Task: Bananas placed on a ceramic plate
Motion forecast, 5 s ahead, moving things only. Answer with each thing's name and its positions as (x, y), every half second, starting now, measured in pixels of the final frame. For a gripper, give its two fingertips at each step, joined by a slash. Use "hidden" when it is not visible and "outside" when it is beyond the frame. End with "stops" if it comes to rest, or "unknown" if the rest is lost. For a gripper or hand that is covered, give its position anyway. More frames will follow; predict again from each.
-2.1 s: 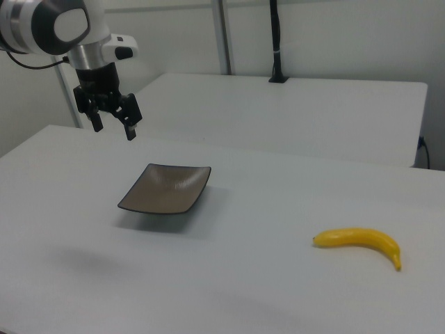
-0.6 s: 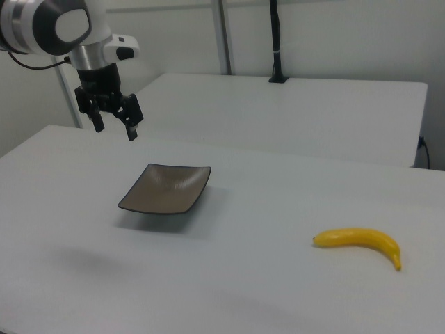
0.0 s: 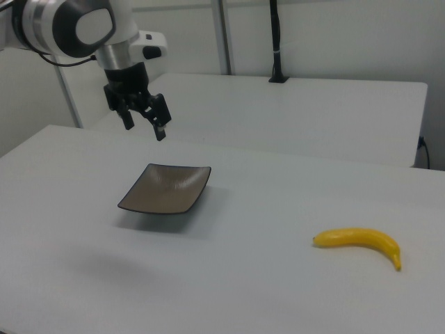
yellow banana: (362, 239) (362, 239) (362, 239) (362, 239) (362, 239) (362, 239) (362, 239) (363, 240) (363, 240) (364, 241) (337, 217)
gripper: (160, 138)/(131, 129) (206, 153)/(189, 134) (261, 165)/(258, 138) (303, 190)/(308, 160) (332, 222)/(334, 192) (350, 240)/(346, 210) (355, 251)/(348, 221) (357, 249)/(351, 228) (357, 247)/(352, 231) stops

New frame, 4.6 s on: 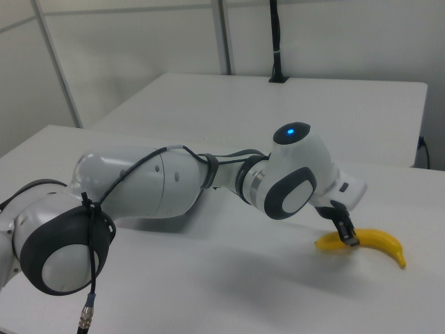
yellow banana: (364, 241) (334, 214) (303, 186) (271, 162) (230, 166) (189, 170) (165, 177) (167, 184) (165, 188) (165, 191) (165, 191)
gripper: (357, 245)/(353, 234) (357, 243)/(353, 233) (338, 204)/(332, 195) (263, 165)/(256, 158) (181, 160)/(174, 155) (151, 169)/(144, 166) (162, 181)/(155, 179) (164, 188)/(157, 186) (160, 190)/(153, 189) (165, 188)/(149, 185) (156, 159)/(136, 155)

